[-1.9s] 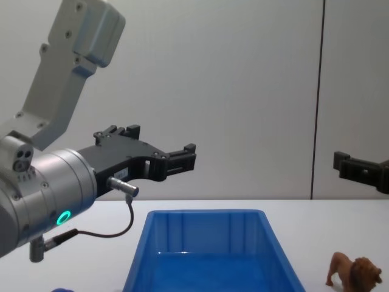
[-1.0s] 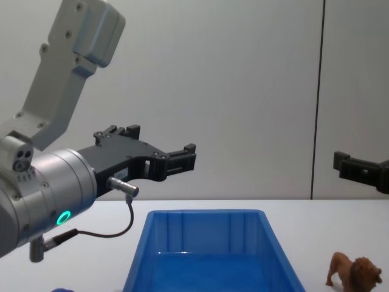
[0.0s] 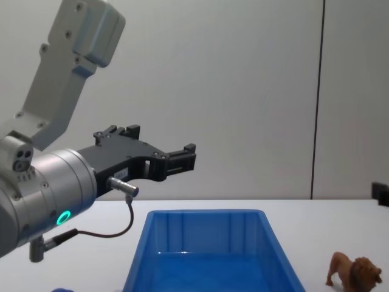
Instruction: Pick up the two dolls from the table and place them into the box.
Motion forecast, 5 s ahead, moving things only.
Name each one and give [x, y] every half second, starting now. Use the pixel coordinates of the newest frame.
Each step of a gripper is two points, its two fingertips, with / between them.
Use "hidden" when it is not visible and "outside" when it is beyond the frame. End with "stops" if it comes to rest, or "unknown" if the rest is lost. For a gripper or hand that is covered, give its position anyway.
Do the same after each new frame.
pink toy pig: hidden hidden hidden hidden hidden [388, 223] [363, 197] [302, 178] [227, 236] [176, 268] [162, 269]
right gripper: [375, 190]/[388, 181] outside outside outside outside outside [352, 196]/[373, 190] [299, 183]/[320, 177] [252, 189]/[279, 182] [236, 192]/[274, 183] [259, 196]/[303, 186]

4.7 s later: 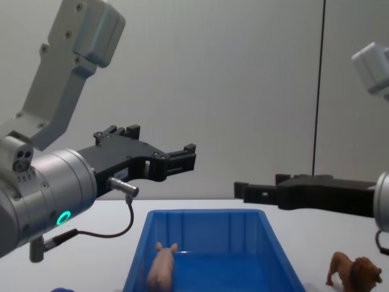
brown toy lion: [354, 274] [354, 274] [354, 274] [354, 274] [354, 274] [354, 274] [326, 229] [298, 185] [263, 192] [217, 276] [217, 276]
right gripper: [237, 190]/[279, 181] [274, 200]/[319, 190] [312, 209]/[359, 198] [332, 237]/[379, 225] [338, 267]/[377, 254] [346, 271]/[369, 262] [320, 224]/[342, 215] [293, 177]/[315, 168] [266, 155]/[293, 144] [239, 171]/[279, 156] [264, 176]/[310, 161]

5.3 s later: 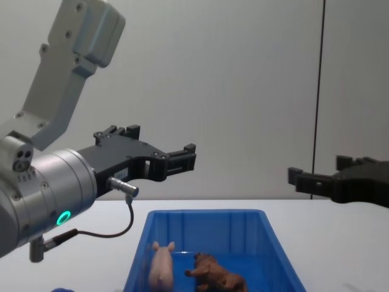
round blue toy: [63, 291] [63, 291] [63, 291] hidden hidden hidden [62, 291] [63, 285] [75, 260] [123, 222] [179, 179]
left gripper: [135, 130]/[191, 150] [129, 134]/[185, 154] [90, 158]/[148, 176] [64, 201]/[122, 218] [37, 244]/[96, 260] [33, 279]/[84, 291] [47, 291]/[80, 291] [53, 280]/[77, 286] [64, 249]/[83, 254] [111, 209]/[128, 215] [167, 168]/[183, 173]
right gripper: [291, 176]/[340, 163] [311, 176]/[362, 164] [317, 175]/[369, 164] [318, 175]/[370, 164] stops

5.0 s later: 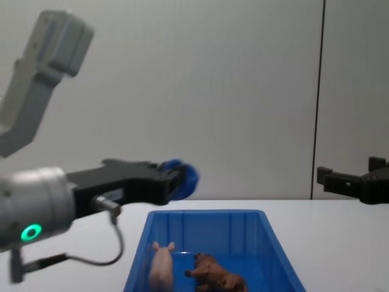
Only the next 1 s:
round blue toy: [179, 179] [222, 159] [242, 156]
left gripper: [167, 168]/[183, 173] [211, 147]/[225, 151] [234, 134]/[253, 140]

